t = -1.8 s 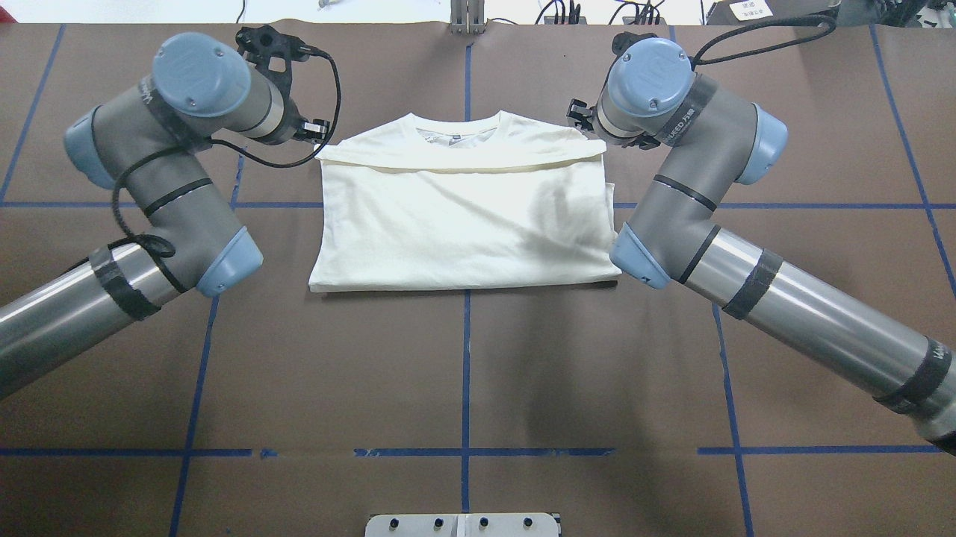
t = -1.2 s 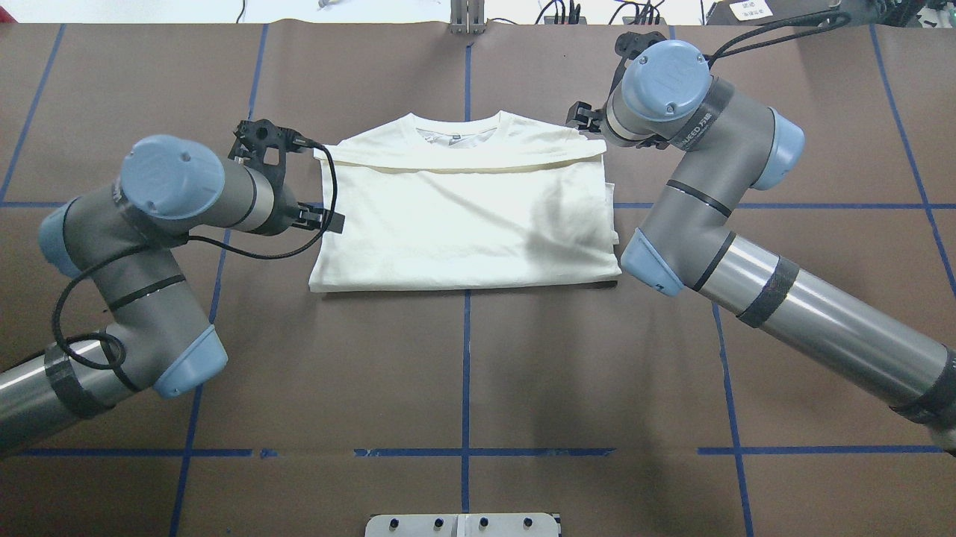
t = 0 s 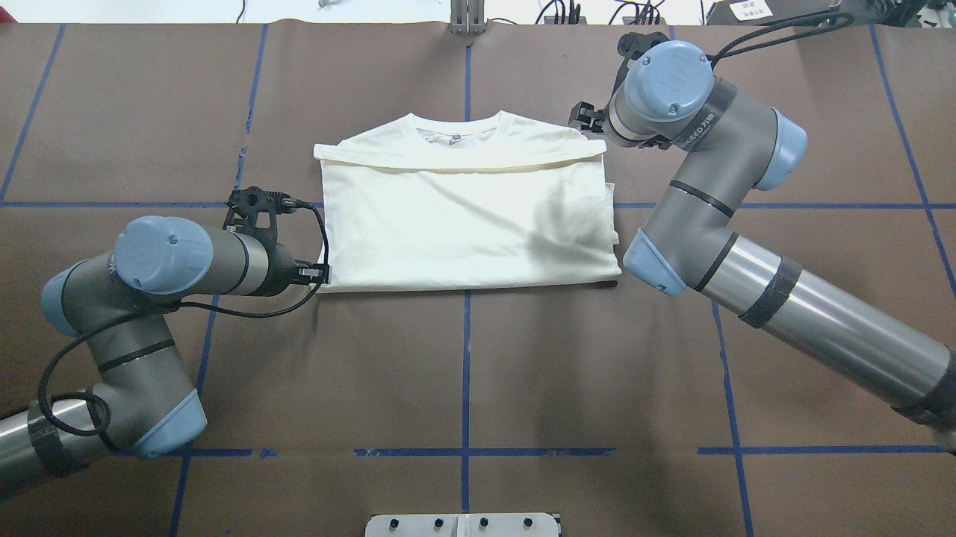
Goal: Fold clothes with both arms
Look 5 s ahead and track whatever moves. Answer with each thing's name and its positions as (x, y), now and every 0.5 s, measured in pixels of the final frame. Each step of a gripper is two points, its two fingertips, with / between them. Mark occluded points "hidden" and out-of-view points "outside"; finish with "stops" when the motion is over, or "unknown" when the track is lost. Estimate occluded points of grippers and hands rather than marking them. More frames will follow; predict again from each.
cream T-shirt: (465, 206) (455, 206) (446, 207) (436, 207) (405, 190) (387, 176) stops
robot's left gripper: (307, 274)/(329, 276) (316, 283)/(335, 285) (324, 283)/(325, 283) (278, 241)/(279, 241) (246, 134)/(247, 134) (262, 70)/(264, 71) (228, 60)/(271, 74) (218, 61)/(267, 78) stops
robot's right gripper: (586, 130)/(638, 142) (588, 131)/(640, 143) (588, 131)/(640, 144) (587, 131)/(639, 144) (585, 129)/(637, 142) (577, 125)/(629, 140) (533, 133)/(579, 154) (480, 149)/(511, 163) (473, 157)/(499, 169) (478, 165)/(505, 175) (479, 168)/(502, 176)

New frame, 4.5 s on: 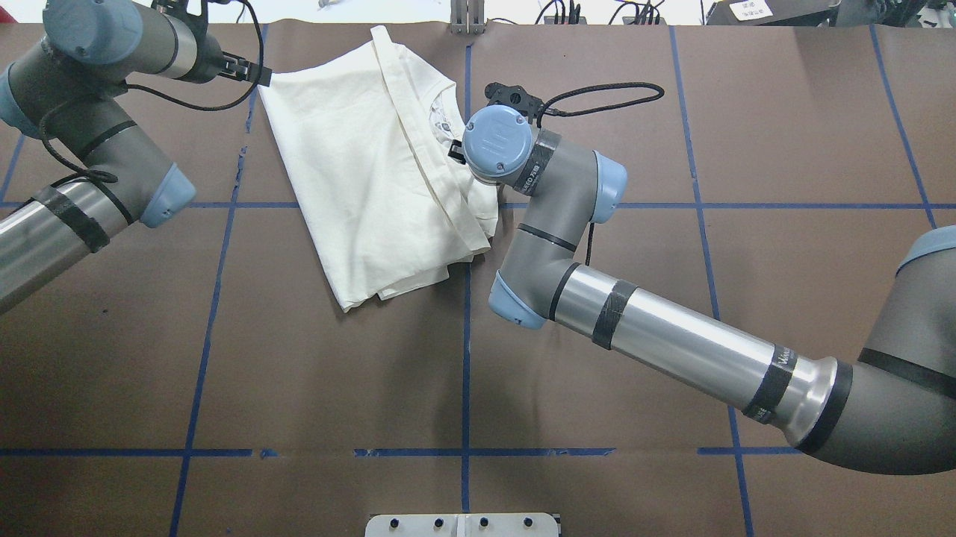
cream T-shirt: (382, 170) (382, 170) (382, 170) (382, 170) (395, 181) (423, 198) (472, 230) (490, 240) stops
robot's left gripper: (217, 63)/(267, 79) (216, 65)/(266, 81) (217, 65)/(266, 81) (218, 66)/(267, 82) (219, 66)/(268, 82) (227, 66)/(277, 82) (237, 75)/(285, 92) stops
robot's right gripper: (478, 165)/(505, 175) (480, 168)/(502, 176) (483, 173)/(495, 178) (487, 176)/(490, 177) (487, 178)/(487, 178) (525, 236)/(525, 236) (586, 282)/(587, 282) (584, 288)/(598, 291) (531, 296)/(588, 292) (510, 311)/(569, 302) (540, 357)/(590, 331)

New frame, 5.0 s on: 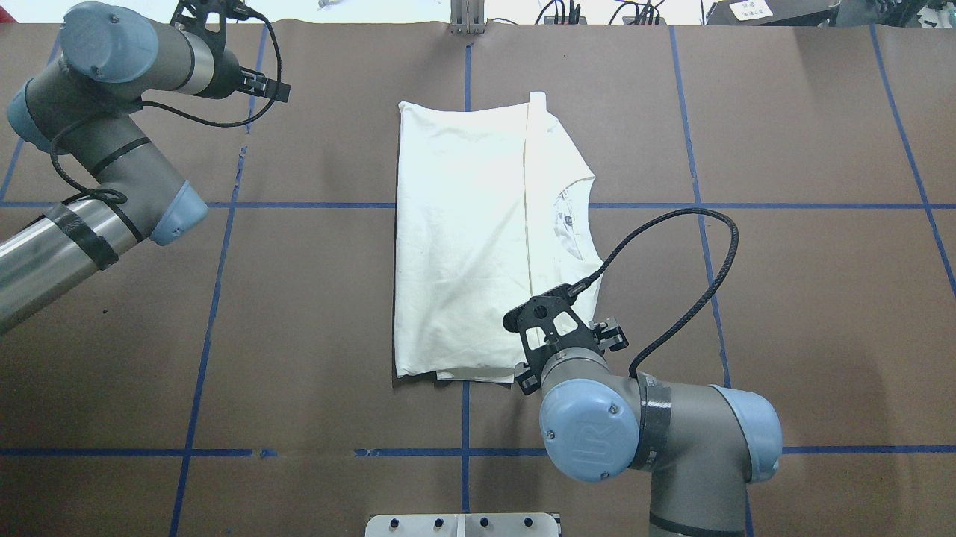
robot's left gripper: (237, 77)/(286, 94) (237, 78)/(286, 95) (237, 79)/(285, 96) (235, 80)/(283, 97) (235, 81)/(283, 98) (235, 81)/(283, 98) (235, 81)/(283, 98) (235, 82)/(283, 99) (237, 82)/(286, 98) (282, 117)/(330, 125) (344, 236)/(391, 234)
robot's right gripper: (539, 353)/(590, 328) (543, 376)/(584, 350) (544, 373)/(578, 349) (545, 371)/(573, 350) (549, 361)/(556, 356) (554, 351)/(555, 350) (573, 348)/(574, 347) (583, 372)/(584, 372) (567, 365)/(594, 361) (536, 317)/(595, 319) (558, 298)/(607, 319)

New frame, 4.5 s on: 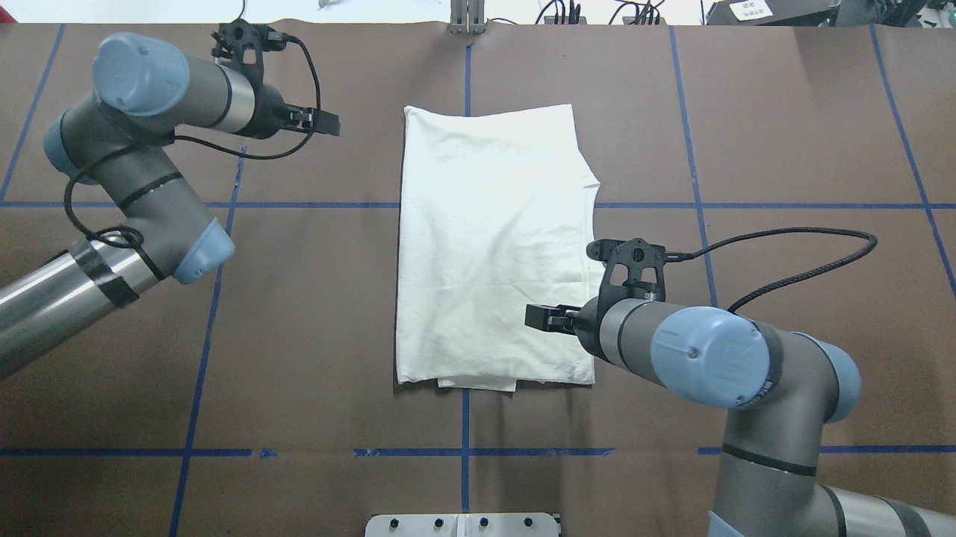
robot's left gripper: (289, 126)/(336, 132) (348, 250)/(395, 247) (380, 368)/(416, 359) (389, 385)/(420, 376) (395, 380)/(425, 370) (393, 377)/(423, 367) (395, 377)/(425, 367) (401, 376)/(427, 367) (414, 371)/(415, 371) stops
robot's right gripper: (537, 314)/(595, 318) (560, 297)/(609, 319) (571, 290)/(618, 314) (574, 288)/(620, 313) (575, 288)/(621, 313) (576, 289)/(622, 313) (577, 289)/(623, 313) (577, 289)/(624, 313) (578, 290)/(625, 313) (587, 292)/(632, 319) (593, 308)/(634, 334)

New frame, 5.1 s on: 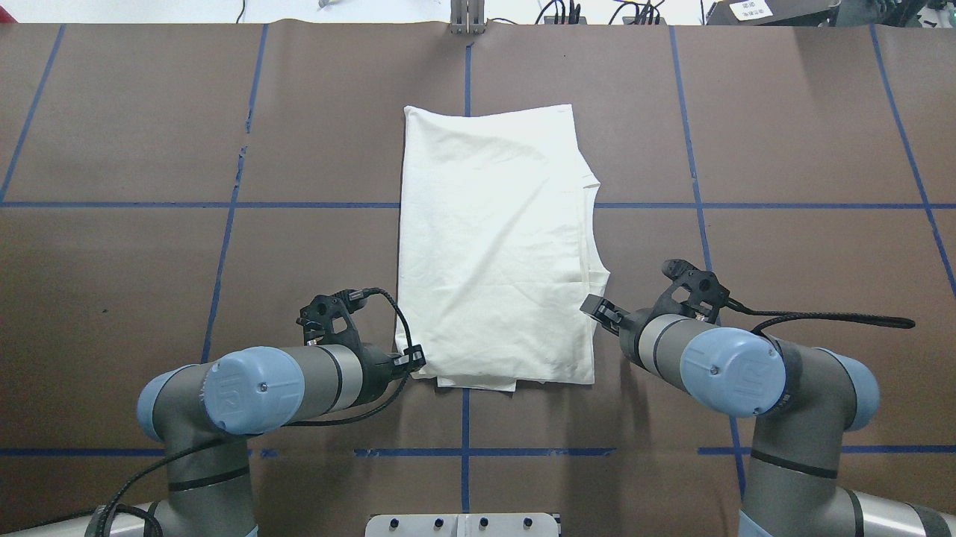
cream T-shirt: (497, 248) (497, 248) (497, 248) (497, 248) (497, 248) (497, 248) (497, 248) (497, 248) (497, 248) (495, 276) (493, 304)
robot's left gripper: (415, 364)/(416, 363) (417, 363)/(418, 363) (418, 364)/(419, 364) (418, 364)/(419, 364) (418, 365)/(419, 364) (418, 365)/(419, 365) (418, 365)/(419, 365) (418, 365)/(419, 365) (419, 365)/(420, 364) (422, 367)/(424, 367) (384, 388)/(386, 388)
robot's right gripper: (590, 309)/(631, 336) (577, 322)/(615, 347) (579, 335)/(618, 359) (582, 316)/(622, 338) (572, 307)/(611, 328) (574, 309)/(612, 328) (571, 309)/(599, 324) (572, 312)/(593, 323) (581, 314)/(582, 314) (580, 309)/(582, 310) (592, 355)/(593, 355)

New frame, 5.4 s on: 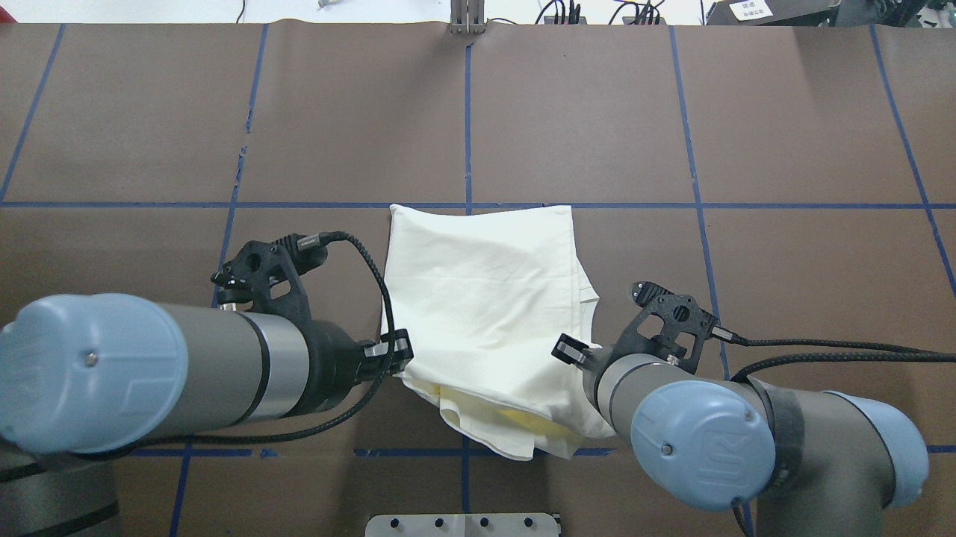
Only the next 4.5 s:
cream T-shirt: (491, 325) (487, 284) (490, 274) (493, 265) (494, 260) stops
robot's left gripper: (394, 363)/(396, 362) (397, 263)/(399, 263) (405, 208)/(406, 207) (407, 203)/(408, 203) (395, 200)/(413, 198) (345, 178)/(403, 180) stops
robot's right gripper: (587, 356)/(588, 357) (577, 299)/(579, 300) (580, 256)/(581, 257) (568, 231)/(569, 232) (551, 206)/(576, 217) (525, 183)/(582, 201) (492, 252)/(551, 261) (490, 278)/(546, 279) (490, 266)/(544, 266) (512, 191)/(564, 195)

